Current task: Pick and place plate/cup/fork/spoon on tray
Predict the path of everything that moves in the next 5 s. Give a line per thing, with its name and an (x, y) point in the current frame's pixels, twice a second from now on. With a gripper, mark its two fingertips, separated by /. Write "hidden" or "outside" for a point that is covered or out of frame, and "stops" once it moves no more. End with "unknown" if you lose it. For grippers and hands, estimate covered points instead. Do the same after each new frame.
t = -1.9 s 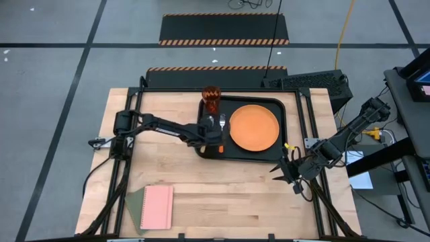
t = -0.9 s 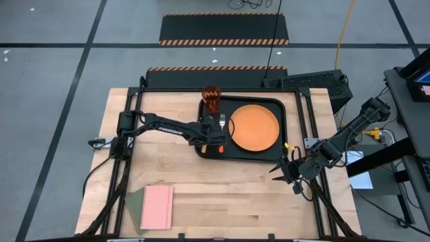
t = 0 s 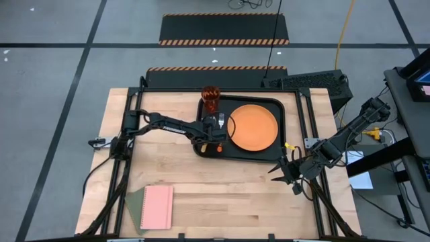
robot's left gripper: (207, 133)/(209, 134) (208, 130)/(210, 131) (210, 124)/(212, 125) (211, 126)/(214, 126) (210, 127)/(213, 127) (209, 126)/(214, 127) (209, 119)/(216, 121) (212, 113)/(216, 117) (218, 144)/(218, 144) (211, 157)/(211, 158) (208, 159)/(209, 160)
robot's right gripper: (271, 180)/(269, 173) (271, 180)/(269, 173) (271, 180)/(269, 173) (271, 180)/(269, 174) (271, 180)/(269, 174) (271, 180)/(269, 174) (270, 177)/(268, 170) (272, 169)/(272, 168) (271, 163)/(271, 163) (268, 166)/(268, 166) (269, 166)/(269, 166)

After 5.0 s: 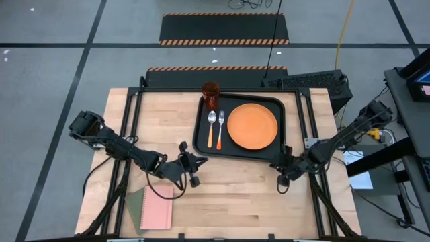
robot's left gripper: (208, 159)/(209, 160) (208, 159)/(209, 160) (208, 159)/(209, 160) (208, 159)/(209, 160) (205, 159)/(205, 160) (196, 155)/(196, 156) (194, 156)/(194, 157) (194, 155)/(194, 157) stops
robot's right gripper: (269, 166)/(269, 166) (271, 161)/(271, 161) (271, 157)/(271, 157) (272, 153)/(272, 153) (269, 156)/(269, 156) (262, 165)/(262, 165) (266, 162)/(266, 162) (267, 166)/(267, 166) (271, 164)/(271, 164) (275, 160)/(275, 160) (272, 152)/(272, 152)

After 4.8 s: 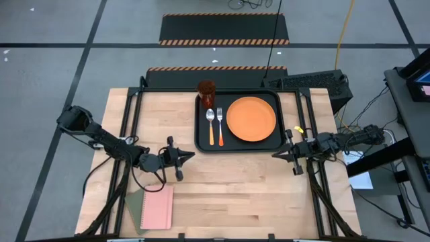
robot's left gripper: (195, 154)/(196, 155) (196, 151)/(196, 152) (186, 146)/(186, 148) (178, 147)/(178, 148) (179, 139)/(179, 139) (177, 142)/(177, 142) (174, 140)/(174, 140) (172, 141)/(172, 141) (169, 142)/(169, 142) stops
robot's right gripper: (273, 156)/(273, 156) (271, 151)/(271, 151) (269, 147)/(269, 147) stops

